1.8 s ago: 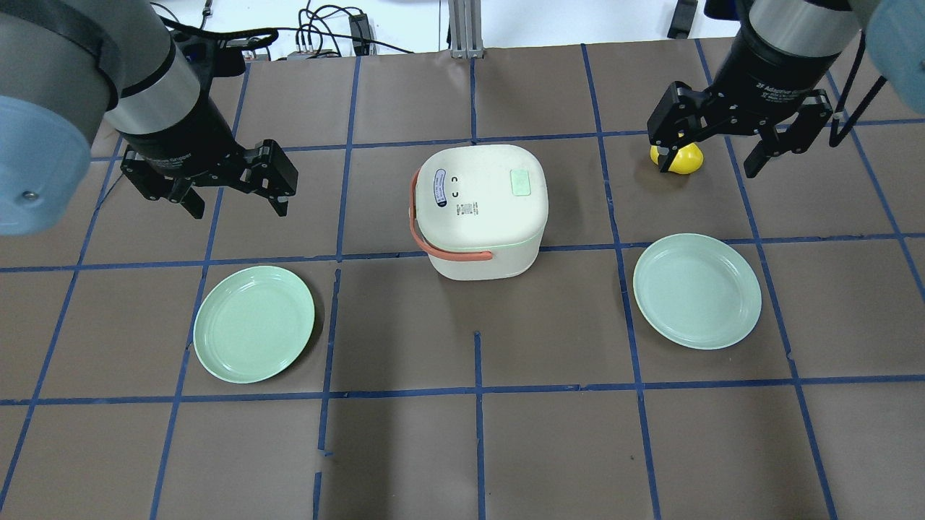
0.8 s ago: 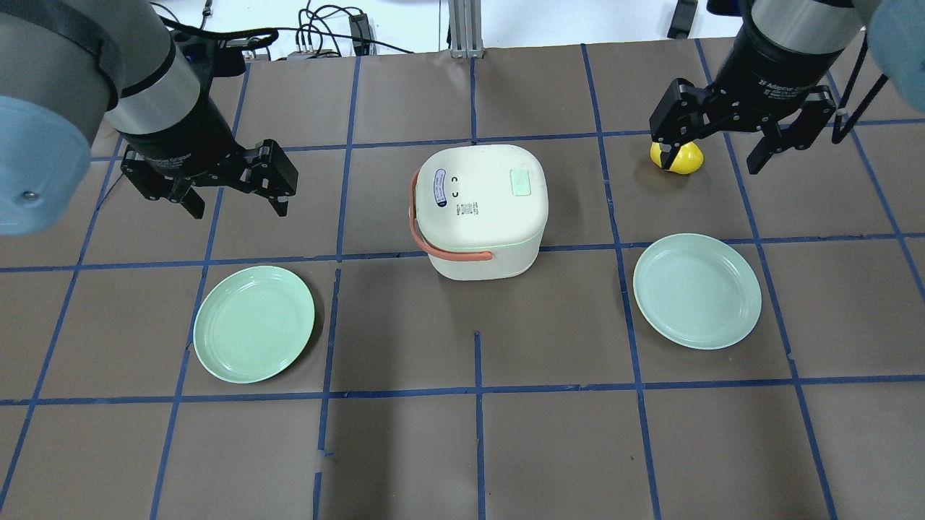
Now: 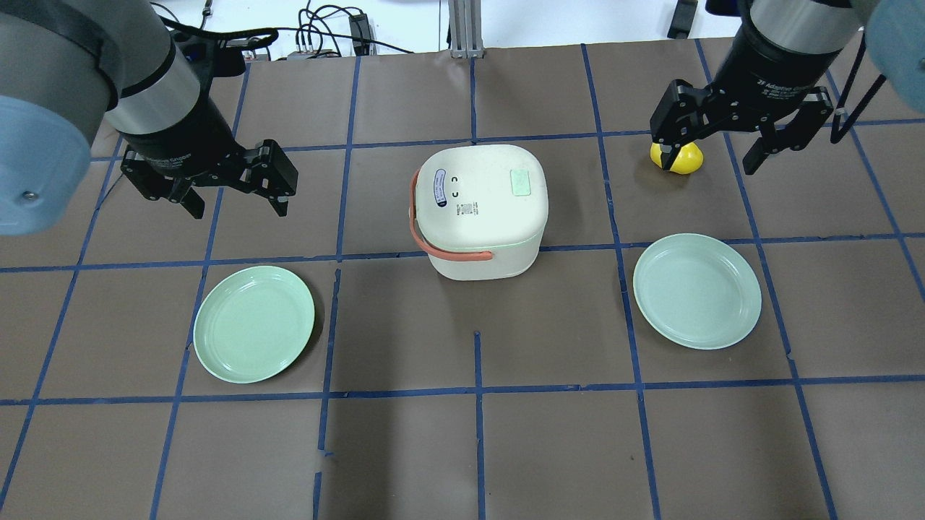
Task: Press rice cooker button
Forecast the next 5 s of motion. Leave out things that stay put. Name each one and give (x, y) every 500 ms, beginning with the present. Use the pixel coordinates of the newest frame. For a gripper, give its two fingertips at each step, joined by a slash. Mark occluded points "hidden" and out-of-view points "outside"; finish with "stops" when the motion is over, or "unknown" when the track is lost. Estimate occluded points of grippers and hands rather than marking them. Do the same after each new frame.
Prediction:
robot's right gripper: (667, 163)/(744, 167) (678, 164)/(721, 162) (679, 166)/(691, 165) (685, 170)/(685, 170) (656, 173)/(656, 173) (600, 181)/(600, 181) (570, 201)/(570, 201) (549, 203)/(551, 203) (534, 192)/(537, 192) (533, 177)/(537, 176) (526, 180)/(529, 180)

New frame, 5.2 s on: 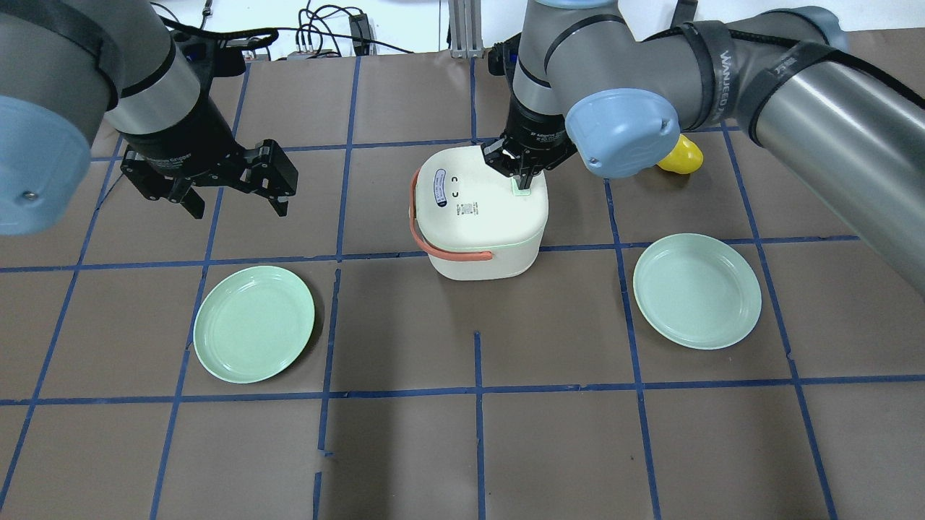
robot's right gripper: (522, 182)/(525, 181) (519, 185)/(522, 185) (519, 189)/(522, 188) (519, 189)/(522, 188) (518, 172)/(529, 171) (547, 131)/(602, 127) (621, 113)/(694, 117) (643, 122)/(718, 127) (666, 134)/(747, 136) (666, 145)/(746, 147) (666, 147)/(745, 149)

